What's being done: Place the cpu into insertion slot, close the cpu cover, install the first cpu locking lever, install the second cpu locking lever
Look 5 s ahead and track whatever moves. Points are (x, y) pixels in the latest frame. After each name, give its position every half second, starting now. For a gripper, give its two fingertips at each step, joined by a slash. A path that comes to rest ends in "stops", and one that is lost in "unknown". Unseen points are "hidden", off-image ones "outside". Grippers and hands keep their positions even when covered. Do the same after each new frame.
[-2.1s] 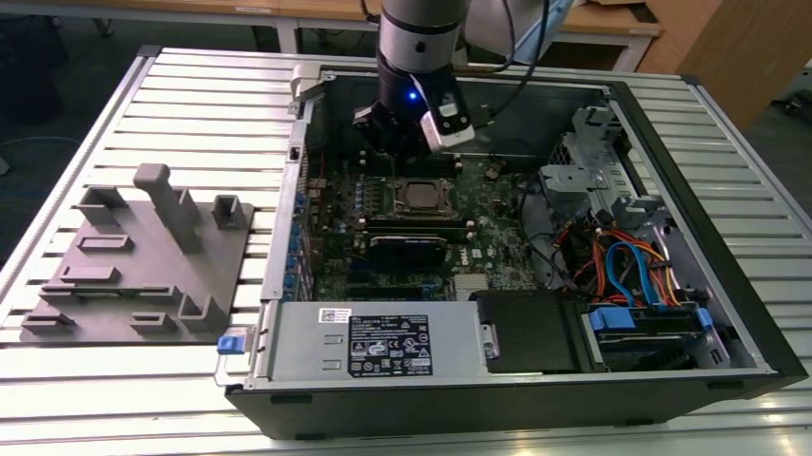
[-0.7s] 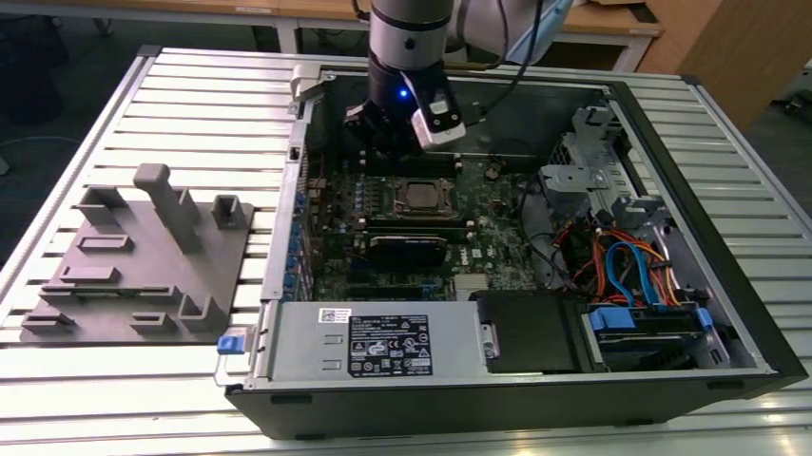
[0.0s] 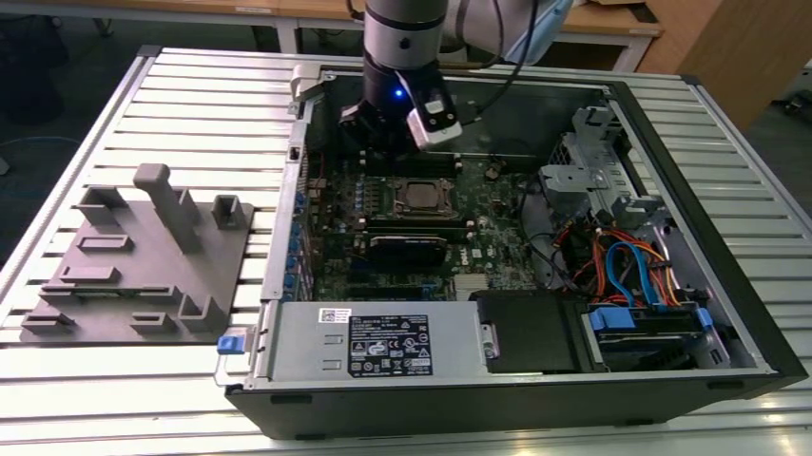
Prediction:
gripper: (387, 177)/(387, 177) (387, 176)/(387, 176) (386, 173)/(386, 173) (386, 170)/(385, 170) (383, 168)/(383, 168) (382, 165)/(381, 165) (381, 163)/(381, 163) stops

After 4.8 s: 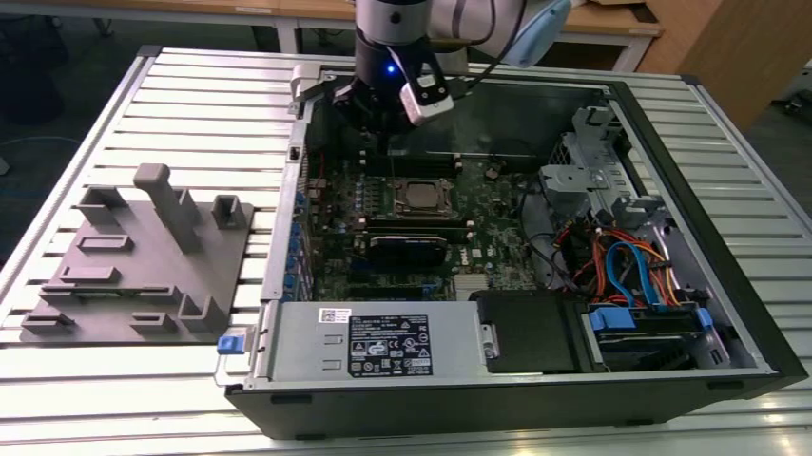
metal cpu locking lever: (392, 160) (392, 160) (393, 160) (397, 160) (400, 160) (417, 167) stops
gripper: (382, 158)/(382, 158) (384, 158)/(384, 158) (387, 158)/(386, 158) (391, 158)/(390, 158) (394, 158)/(394, 158) (397, 158)/(397, 158) (399, 158)/(399, 158) stops

